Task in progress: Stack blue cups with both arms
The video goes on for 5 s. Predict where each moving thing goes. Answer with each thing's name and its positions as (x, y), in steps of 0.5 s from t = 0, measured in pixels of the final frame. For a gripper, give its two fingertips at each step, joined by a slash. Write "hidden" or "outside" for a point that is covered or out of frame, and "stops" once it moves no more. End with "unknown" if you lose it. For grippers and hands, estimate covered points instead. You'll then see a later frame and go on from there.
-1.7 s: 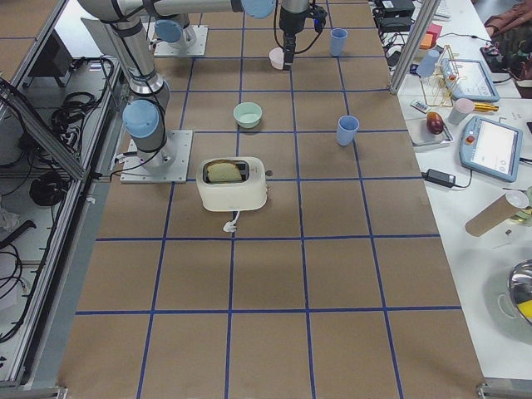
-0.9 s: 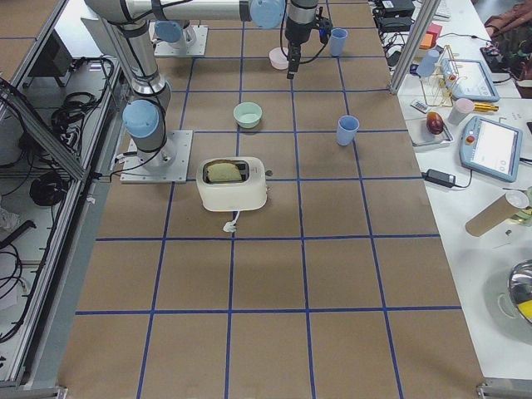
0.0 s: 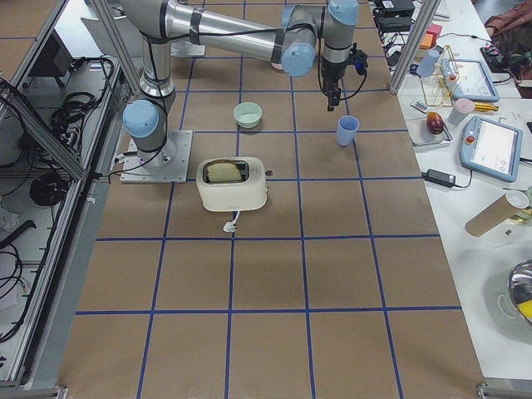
blue cup: (347, 131) (347, 131) (347, 131) (347, 130) (344, 127) (341, 124) (337, 121) (335, 116) (332, 110) (328, 97) (325, 81)
blue cup: hidden hidden hidden (337, 43) (326, 52) (316, 60) (306, 68) (300, 74) (293, 80) stops
right gripper: (331, 111)/(331, 106) (340, 122)/(339, 115) (348, 133)/(347, 124) (355, 142)/(353, 131) (351, 138)/(349, 127) (348, 134)/(346, 124) (344, 129)/(342, 120) (341, 124)/(340, 115) (338, 119)/(337, 110) (334, 105)/(333, 97) (330, 89)/(329, 81)
left gripper: outside outside outside (340, 45)/(339, 38) (330, 54)/(329, 47) (319, 62)/(319, 55) (311, 65)/(311, 59) (309, 56)/(309, 49) (307, 47)/(307, 40) outside outside

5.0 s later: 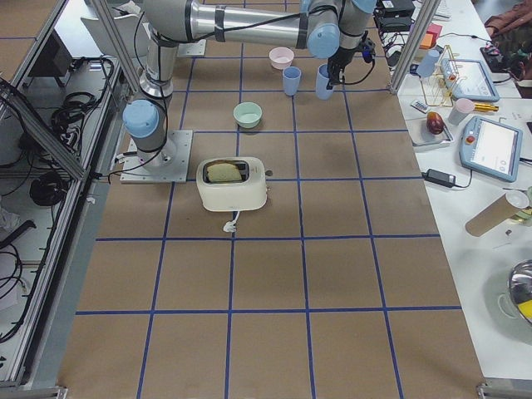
blue cup: (325, 81) (314, 70) (304, 59) (297, 56) (295, 63) (293, 69) stops
right gripper: (330, 89)/(329, 81) (318, 77)/(318, 69) (306, 65)/(306, 57) (299, 60)/(299, 52) (298, 64)/(298, 56) (296, 68)/(296, 60) (300, 70)/(300, 62) (308, 70)/(308, 62) (302, 69)/(302, 62) (293, 69)/(293, 62) (287, 68)/(287, 62)

